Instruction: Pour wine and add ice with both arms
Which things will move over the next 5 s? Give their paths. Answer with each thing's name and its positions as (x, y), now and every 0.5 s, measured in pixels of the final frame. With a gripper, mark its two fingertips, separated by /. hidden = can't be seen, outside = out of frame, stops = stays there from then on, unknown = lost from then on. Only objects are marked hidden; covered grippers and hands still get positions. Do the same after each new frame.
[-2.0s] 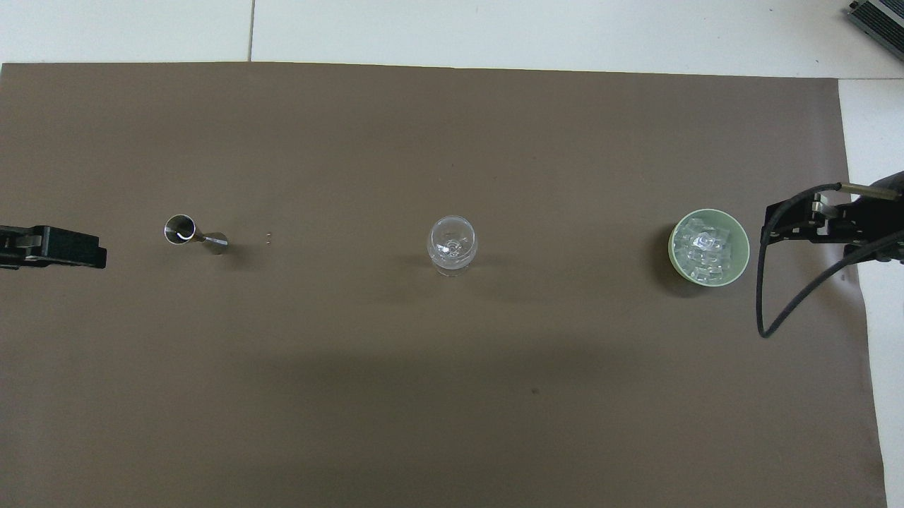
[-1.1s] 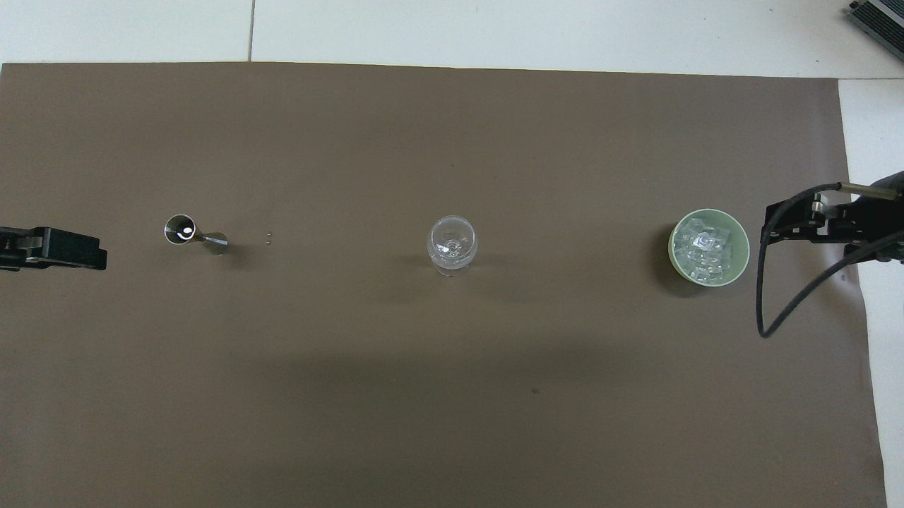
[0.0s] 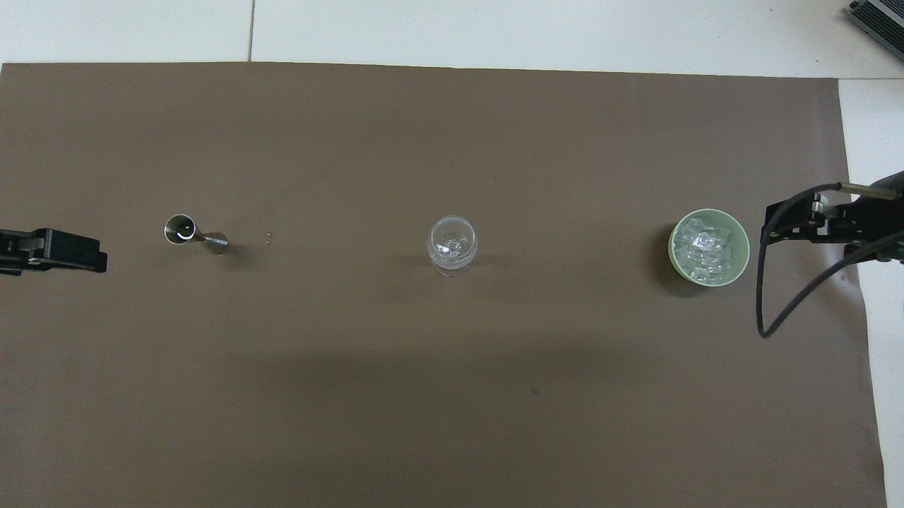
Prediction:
robot's left gripper: (98, 261)/(19, 265) (103, 256)/(28, 282) (105, 238)/(58, 295) (114, 208)/(106, 275) (113, 216)/(125, 274) (128, 227)/(150, 276) (150, 244)/(174, 289) (159, 235)/(189, 275) (178, 226)/(211, 262) (185, 220)/(220, 255) (191, 222)/(220, 250)

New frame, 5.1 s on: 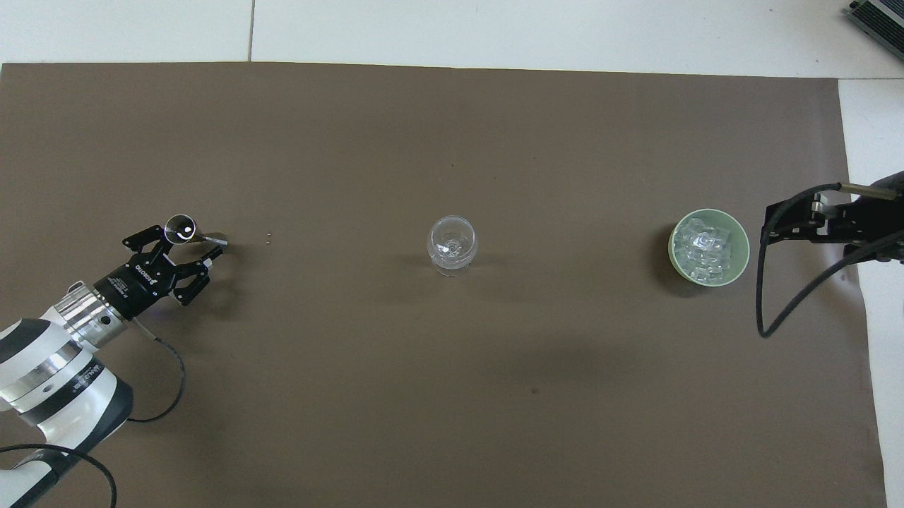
steel jigger: (195, 234) (195, 234) (193, 233) (188, 205) (215, 183) (265, 172) (324, 163) (369, 184) (404, 206) (424, 218) (431, 221)
robot's left gripper: (195, 222)/(219, 246) (201, 226)/(213, 237) (200, 225)/(208, 232) (188, 198)/(196, 205) (224, 175)/(233, 183) (268, 166)/(277, 175) (325, 157)/(335, 166) (375, 180)/(384, 191) (405, 195)/(414, 206) (416, 202)/(423, 214) (425, 206)/(431, 218)

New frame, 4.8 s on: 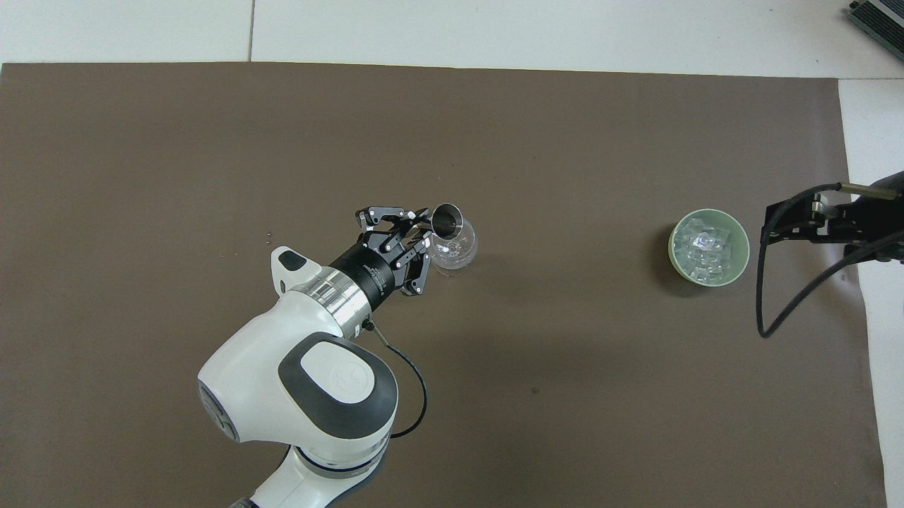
steel jigger: (431, 222) (432, 220) (435, 224) (435, 224) (427, 223) (428, 225) (428, 226) (425, 224) (421, 219) (419, 215) (416, 209)
robot's left gripper: (424, 209)/(431, 220) (424, 203)/(429, 215) (429, 206)/(432, 218) (429, 207)/(431, 219) (422, 206)/(424, 218) (423, 207)/(425, 218) (424, 208)/(424, 219) (422, 205)/(422, 216) (419, 202)/(418, 212) (417, 198)/(415, 209) (417, 193)/(414, 203)

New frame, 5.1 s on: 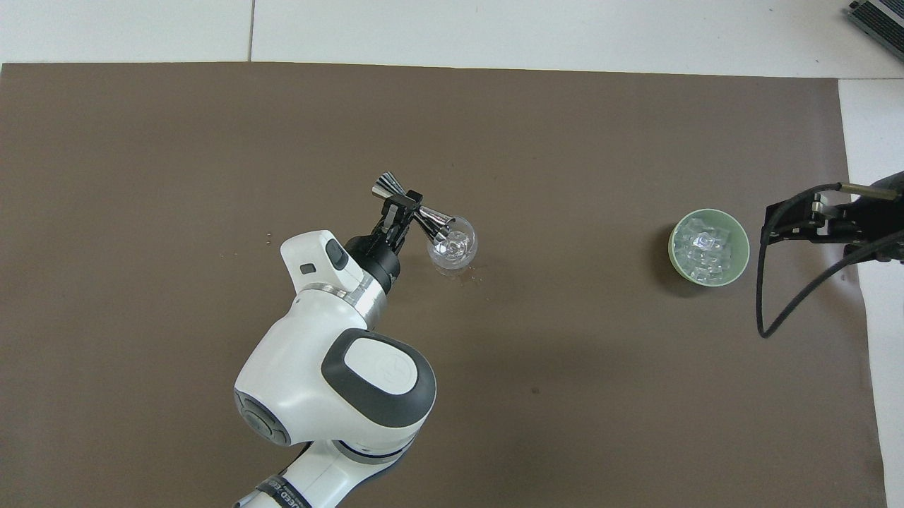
steel jigger: (415, 207) (413, 203) (411, 202) (412, 203) (416, 211) (392, 205) (331, 169) (270, 151) (225, 162) (202, 189) (201, 222)
robot's left gripper: (415, 192)/(413, 202) (414, 189)/(410, 199) (412, 188)/(408, 197) (414, 189)/(410, 198) (417, 198)/(415, 208) (384, 191)/(389, 203) (322, 152)/(333, 162) (266, 150)/(279, 157) (226, 160)/(238, 166) (205, 185)/(215, 191) (207, 217)/(215, 223)
robot's right gripper: (845, 254)/(767, 236) (845, 254)/(767, 236) (845, 254)/(767, 236) (845, 254)/(767, 236) (845, 254)/(767, 236) (845, 254)/(767, 236) (845, 254)/(767, 236) (845, 254)/(767, 236) (845, 254)/(767, 236) (859, 253)/(781, 233) (864, 233)/(787, 216)

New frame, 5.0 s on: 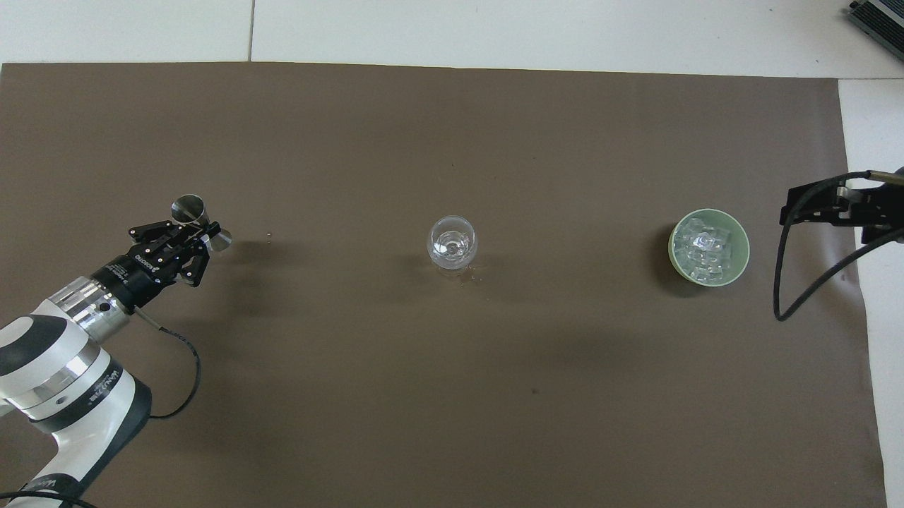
steel jigger: (201, 222) (202, 236) (202, 240) (194, 248) stops
clear ice cube: (696, 237) (696, 237) (696, 237) (696, 237) (696, 237) (696, 237) (696, 237) (696, 237) (696, 237) (700, 229) (661, 220)
robot's left gripper: (207, 217)/(215, 223) (209, 230)/(217, 236) (208, 234)/(216, 241) (204, 234)/(216, 242) (195, 230)/(222, 250) (191, 232)/(225, 263) (169, 226)/(200, 268) (124, 217)/(140, 272) (67, 181)/(65, 243) (25, 178)/outside (22, 201)/outside
robot's right gripper: (864, 234)/(787, 217) (837, 233)/(767, 220) (783, 245)/(724, 234) (772, 255)/(717, 242) (749, 243)/(698, 230) (735, 243)/(691, 232) (727, 245)/(688, 235) (721, 249)/(688, 241) (710, 242)/(697, 238) (721, 229)/(706, 226) (687, 216)/(672, 211)

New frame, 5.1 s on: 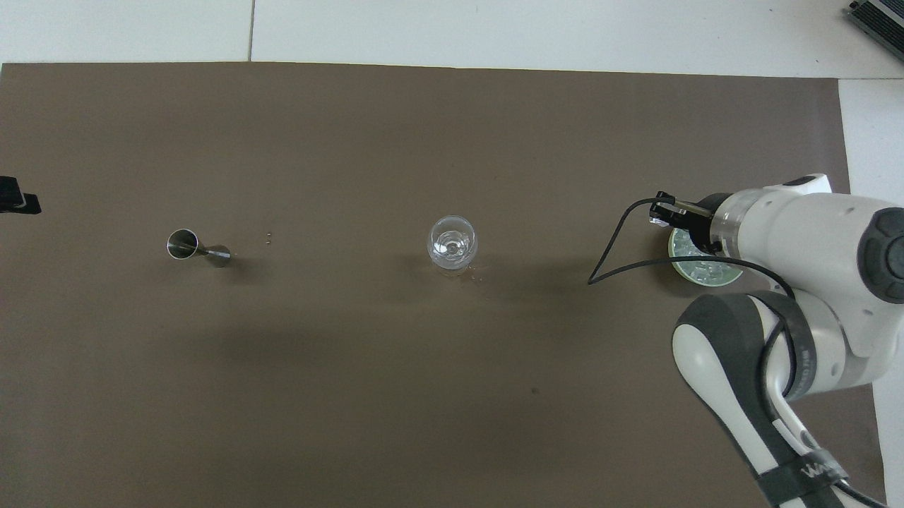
clear ice cube: (657, 219) (569, 196) (486, 215) (452, 233) (450, 240) stops
robot's left gripper: (29, 203)/outside (63, 215)/outside (74, 221)/outside (104, 240)/(21, 241) (103, 243)/(20, 244) (95, 243)/(12, 245) stops
robot's right gripper: (675, 217)/(660, 211) (582, 197)/(572, 186) (492, 217)/(480, 207) (466, 236)/(453, 227) (476, 243)/(447, 221) (495, 234)/(456, 201) (608, 253)/(558, 217) (767, 262)/(702, 238) (884, 252)/(808, 231) (888, 243)/(807, 227) (877, 235)/(796, 220)

